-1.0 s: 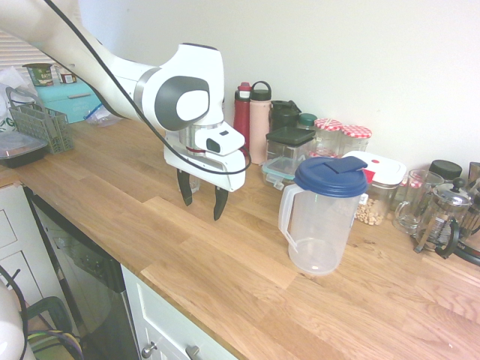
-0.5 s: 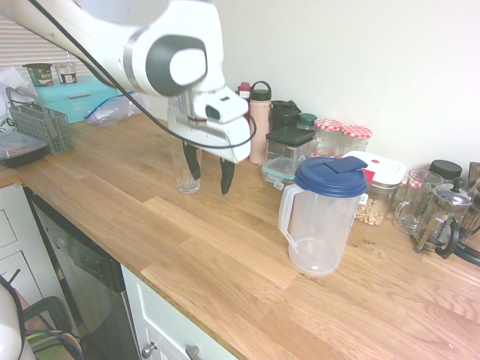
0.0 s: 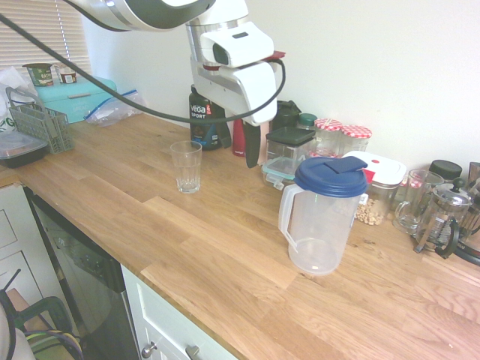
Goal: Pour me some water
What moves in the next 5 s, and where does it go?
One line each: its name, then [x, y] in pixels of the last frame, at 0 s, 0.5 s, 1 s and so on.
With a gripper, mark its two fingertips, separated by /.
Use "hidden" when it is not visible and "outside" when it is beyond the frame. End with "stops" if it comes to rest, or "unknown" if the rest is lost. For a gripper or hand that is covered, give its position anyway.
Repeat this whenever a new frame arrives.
clear pitcher with blue lid: [323, 214] [323, 214] [323, 214] [323, 214] [323, 214] [317, 212] [298, 191] [238, 147] [214, 142] [200, 146] [210, 142]
gripper: [254, 160]/[231, 143] [285, 199]/[258, 175] [300, 205]/[272, 182] [307, 214]/[280, 193] [302, 210]/[287, 199] [292, 209]/[289, 207] [279, 184]/[275, 182] [221, 130]/[218, 129] [187, 122]/[183, 122] [194, 122]/[191, 123] [214, 110]/[212, 111]

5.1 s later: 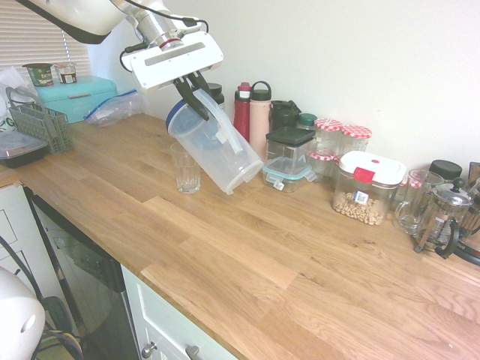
clear pitcher with blue lid: [212, 141] [214, 142] [217, 145] [210, 131] [235, 129] [268, 139] [292, 157] [317, 195] [322, 205] [317, 208] [314, 210]
gripper: [213, 109]/[211, 111] [217, 111]/[214, 112] [219, 113]/[216, 114] [211, 103]/[208, 105] [235, 99]/[232, 100] [264, 113]/[260, 113] [285, 152]/[281, 151] [300, 194]/[296, 193] [307, 205]/[304, 204] [303, 209]/[299, 208] [303, 211]/[294, 207]

